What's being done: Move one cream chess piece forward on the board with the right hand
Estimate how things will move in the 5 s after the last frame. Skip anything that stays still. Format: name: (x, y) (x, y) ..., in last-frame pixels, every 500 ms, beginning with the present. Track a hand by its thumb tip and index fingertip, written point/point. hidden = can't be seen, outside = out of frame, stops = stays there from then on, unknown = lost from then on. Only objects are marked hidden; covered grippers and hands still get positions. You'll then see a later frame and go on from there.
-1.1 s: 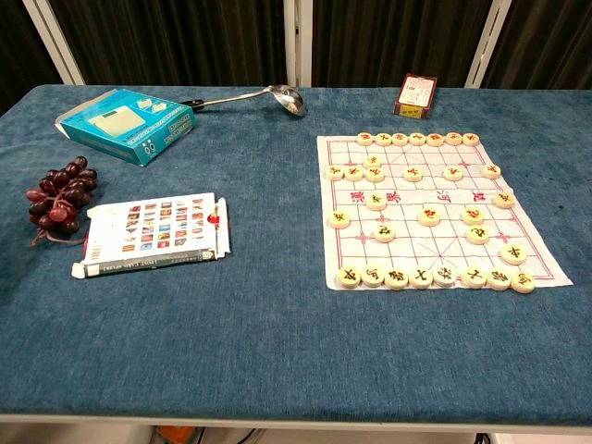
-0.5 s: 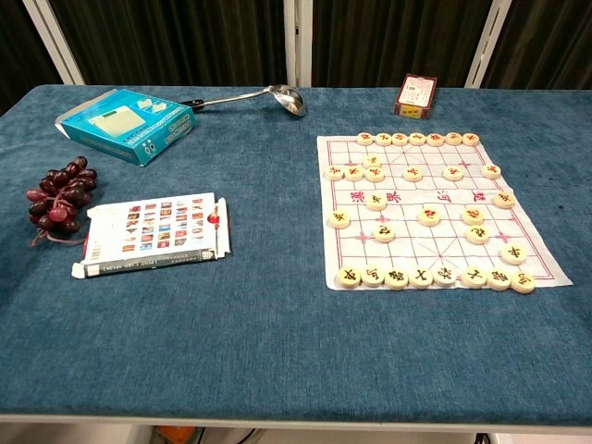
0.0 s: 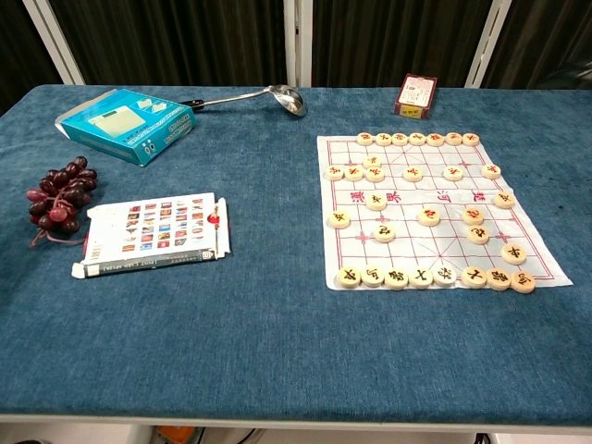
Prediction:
cream chess piece with black cannon character: (477, 235) (477, 235) (477, 235) (477, 235) (477, 235) (477, 235) (477, 235) (477, 234) (478, 235) (483, 218) (481, 184)
silver and black robot hand: (590, 176)/(549, 80) (531, 218)/(466, 145) (512, 233)/(461, 180) (498, 238)/(460, 198) (488, 242)/(464, 214) (491, 242)/(466, 214) (489, 246)/(468, 220) (487, 245)/(465, 222) (486, 245)/(466, 224) (490, 228)/(475, 208) (488, 195)/(474, 174)

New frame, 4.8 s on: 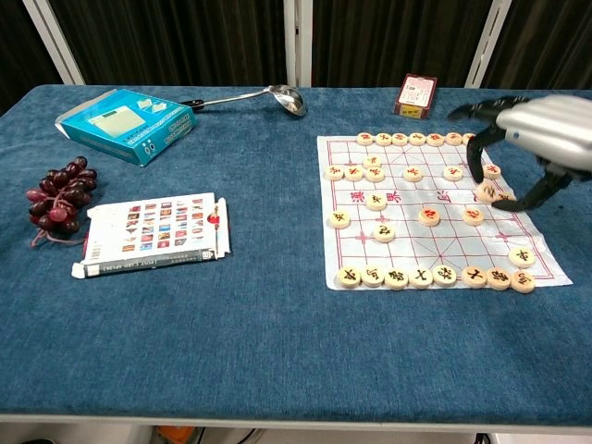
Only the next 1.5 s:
cream chess piece with black cannon character: (486, 192) (474, 172) (460, 165) (452, 166)
silver and black robot hand: (493, 203)/(479, 181) (480, 182)/(467, 163) (465, 174)/(454, 157) (459, 174)/(440, 152)

